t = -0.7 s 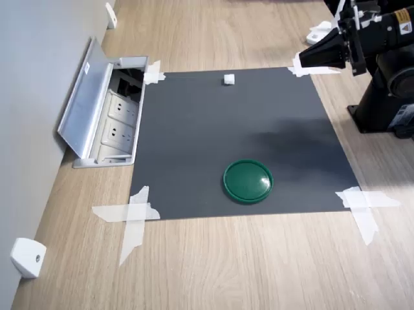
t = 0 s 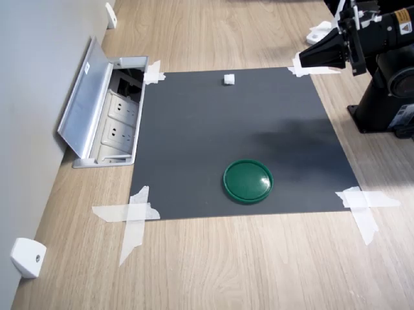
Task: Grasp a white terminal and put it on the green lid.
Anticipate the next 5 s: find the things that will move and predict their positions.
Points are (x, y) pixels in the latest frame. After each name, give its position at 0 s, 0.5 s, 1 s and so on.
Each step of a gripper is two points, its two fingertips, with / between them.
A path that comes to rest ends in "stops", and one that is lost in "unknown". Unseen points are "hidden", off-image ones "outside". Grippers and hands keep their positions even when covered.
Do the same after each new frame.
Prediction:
black robot gripper: (301, 64)/(299, 57) (301, 64)/(299, 57) (302, 61)/(301, 55) (306, 41)/(304, 34) (289, 40)/(286, 34) (267, 45)/(263, 41) (265, 38)/(257, 24) (254, 45)/(247, 28) (240, 56)/(235, 39) (234, 72)/(230, 55) (232, 86)/(229, 69)

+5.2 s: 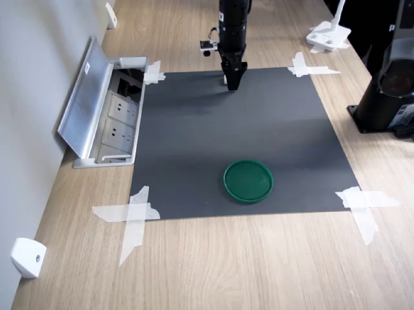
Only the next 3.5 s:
white terminal block: (229, 79) hidden hidden hidden (240, 173) (242, 177) (246, 179) (247, 178)
black robot gripper: (232, 90)/(230, 74) (233, 87)/(231, 76) (235, 99)/(232, 92) (241, 134)/(232, 126) (247, 169)/(232, 161) (250, 185)/(234, 177) (256, 187)/(231, 175) (254, 164)/(226, 150)

